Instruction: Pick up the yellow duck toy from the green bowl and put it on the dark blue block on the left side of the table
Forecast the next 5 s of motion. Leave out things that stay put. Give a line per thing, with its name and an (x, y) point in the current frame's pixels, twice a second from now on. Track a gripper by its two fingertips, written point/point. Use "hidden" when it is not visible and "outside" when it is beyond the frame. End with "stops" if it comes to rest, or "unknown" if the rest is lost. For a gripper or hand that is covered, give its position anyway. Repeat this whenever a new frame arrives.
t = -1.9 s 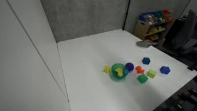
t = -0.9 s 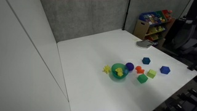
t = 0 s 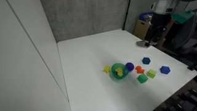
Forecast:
yellow duck toy: (119, 72) (119, 72) (119, 72) (119, 72) (119, 72) (119, 72) (119, 72) (119, 72) (119, 71) (118, 67) (120, 59)
gripper: (155, 41)/(148, 46) (145, 51)/(137, 55) (135, 57)/(126, 61) (130, 64)/(121, 67) (128, 68)/(118, 70) (126, 70)/(116, 72) (124, 71)/(114, 72) (124, 73)/(115, 73) (122, 74)/(117, 74) (120, 70)/(116, 70) (121, 61)/(117, 61)

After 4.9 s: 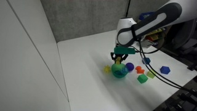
yellow duck toy: (118, 61) (124, 54) (133, 53) (142, 52) (149, 52) (151, 56) (150, 57) (149, 57) stops
gripper: (120, 64)/(116, 64) (126, 57)/(122, 56) (135, 53)/(131, 52) (144, 52)/(140, 52) (151, 55)/(147, 55) (153, 59)/(148, 58) (152, 60)/(148, 59) (150, 59)/(146, 59) (150, 60)/(146, 59) (150, 60)/(146, 60) (152, 59)/(143, 58)

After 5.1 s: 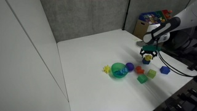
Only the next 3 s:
gripper: (152, 59)/(143, 58) (148, 56)/(139, 55) (144, 54)/(134, 54) (147, 50)/(137, 52) (151, 43)/(140, 45) (161, 31)/(149, 34) (174, 24)/(162, 25)

